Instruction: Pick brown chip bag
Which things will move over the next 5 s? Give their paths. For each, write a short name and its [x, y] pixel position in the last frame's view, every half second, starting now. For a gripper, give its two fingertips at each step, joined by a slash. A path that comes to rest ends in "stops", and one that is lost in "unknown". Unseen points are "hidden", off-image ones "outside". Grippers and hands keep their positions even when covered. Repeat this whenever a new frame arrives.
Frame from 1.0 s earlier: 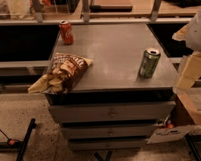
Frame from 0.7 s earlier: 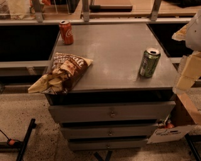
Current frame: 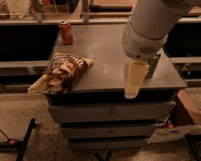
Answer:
robot gripper with yellow fingers: [119, 42]/[130, 97] [115, 41]/[127, 97] [106, 35]/[122, 89] [94, 26]/[115, 77] [83, 26]/[108, 71] [81, 29]/[108, 72] [73, 34]/[104, 73] [62, 44]/[99, 74] [51, 50]/[93, 74] [42, 59]/[87, 77] [37, 70]/[84, 79]

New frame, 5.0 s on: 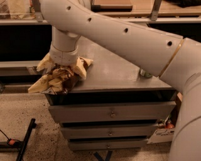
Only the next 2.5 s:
brown chip bag: [62, 74] [61, 74] [61, 74] [61, 70] [62, 60] [63, 53]
robot gripper with yellow fingers: [37, 70]/[84, 79] [44, 75]/[81, 80] [49, 76]/[79, 81] [52, 72]/[77, 78] [55, 61]/[77, 68] [57, 53]/[78, 62]

